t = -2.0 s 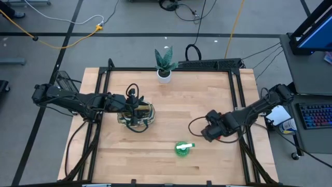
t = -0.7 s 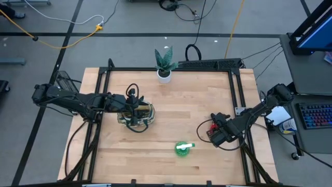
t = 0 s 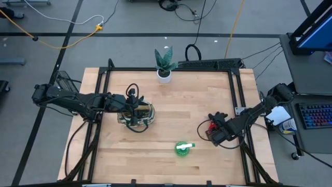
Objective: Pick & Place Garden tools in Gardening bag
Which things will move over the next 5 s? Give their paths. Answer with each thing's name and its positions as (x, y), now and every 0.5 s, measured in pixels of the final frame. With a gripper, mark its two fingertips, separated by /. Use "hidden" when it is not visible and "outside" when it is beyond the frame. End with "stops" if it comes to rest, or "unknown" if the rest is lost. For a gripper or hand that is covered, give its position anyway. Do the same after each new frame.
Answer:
red and black gardening glove: (214, 125) (212, 124) (207, 122) (202, 120) (198, 117) (192, 113) (188, 109) (184, 105) (180, 101) (179, 98) (179, 96)
robot's left gripper: (149, 105)/(149, 110) (149, 105)/(149, 110) (149, 105)/(149, 110) (149, 105)/(149, 110) (149, 105)/(149, 110) (149, 105)/(149, 110) (149, 105)/(149, 110) (149, 105)/(149, 110) (149, 105)/(150, 110) (155, 105)/(156, 110) (163, 104)/(163, 109)
robot's right gripper: (216, 129)/(221, 127) (216, 129)/(218, 128) (212, 127)/(213, 126) (206, 126)/(207, 126) (200, 125)/(201, 124) (195, 121)/(196, 120) (190, 118)/(191, 117) (186, 114)/(187, 113) (182, 110)/(183, 109) (180, 107)/(180, 106) (179, 105)/(180, 104)

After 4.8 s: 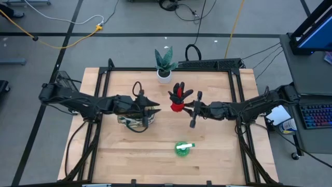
robot's left gripper: (160, 105)/(161, 110) (166, 104)/(166, 109) (169, 103)/(170, 108) (169, 101)/(170, 106) (169, 101)/(170, 106) (170, 103)/(171, 108) (170, 103)/(171, 110) (169, 100)/(171, 107) (170, 105)/(170, 105) (170, 105)/(170, 105) (169, 108)/(169, 108)

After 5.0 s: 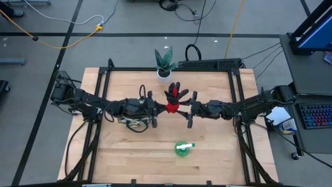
red and black gardening glove: (174, 97) (171, 96) (169, 97) (164, 97) (158, 97) (153, 99) (147, 101) (147, 104) stops
robot's left gripper: (169, 108)/(169, 108) (168, 105)/(168, 106) (163, 105)/(163, 105) (159, 106)/(159, 106) (149, 104)/(149, 105) (145, 107)/(145, 107) (142, 109)/(142, 109) (142, 113)/(142, 114) (140, 116)/(141, 117) (140, 115)/(141, 118) (141, 112)/(143, 117)

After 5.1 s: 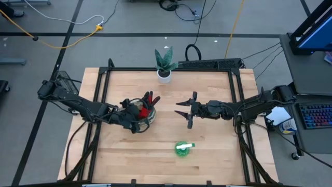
red and black gardening glove: (147, 105) (146, 106) (144, 108) (144, 109) (144, 110) (143, 111) (142, 112) (141, 113) (139, 116) stops
robot's left gripper: (143, 111)/(145, 117) (140, 110)/(142, 116) (141, 113)/(142, 116) (138, 110)/(140, 116) (143, 103)/(145, 109) (145, 106)/(146, 108) (144, 107)/(144, 107) (138, 110)/(138, 110) (129, 114)/(129, 114) (126, 110)/(128, 113) (127, 106)/(129, 109)

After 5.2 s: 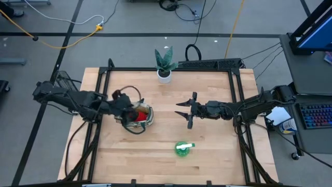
robot's left gripper: (133, 105)/(135, 109) (133, 113)/(134, 115) (131, 118)/(132, 121) (133, 117)/(133, 120) (133, 115)/(134, 121) (133, 110)/(134, 116) (133, 109)/(134, 115) (133, 108)/(134, 114) stops
robot's right gripper: (175, 111)/(176, 105) (175, 111)/(176, 105) (175, 111)/(176, 105) (175, 113)/(176, 107) (176, 115)/(176, 109) (176, 119)/(176, 112) (178, 123)/(178, 117) (187, 131)/(185, 125) (196, 138)/(194, 132) (197, 143)/(195, 137) (195, 148)/(193, 142)

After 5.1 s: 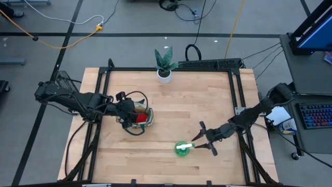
red and black gardening glove: (140, 117) (140, 117) (140, 117) (140, 117) (140, 117) (139, 116) (138, 116) (136, 115) (135, 115) stops
green spray bottle: (183, 149) (183, 149) (182, 148) (180, 145) (178, 141) (175, 138) (173, 134) (170, 131) (171, 130) stops
robot's left gripper: (135, 107)/(136, 113) (135, 107)/(136, 113) (135, 107)/(136, 113) (135, 107)/(136, 113) (138, 107)/(139, 113) (142, 107)/(143, 113) (148, 109)/(149, 115) (153, 115)/(154, 121) (159, 119)/(158, 126) (161, 118)/(160, 124) (162, 117)/(160, 122)
robot's right gripper: (194, 148)/(192, 142) (191, 150)/(189, 144) (189, 150)/(188, 145) (187, 145)/(186, 143) (184, 138)/(184, 137) (182, 131)/(182, 130) (180, 129)/(179, 128) (178, 126)/(178, 125) (179, 124)/(178, 123) (177, 119)/(177, 118) (175, 116)/(174, 116)

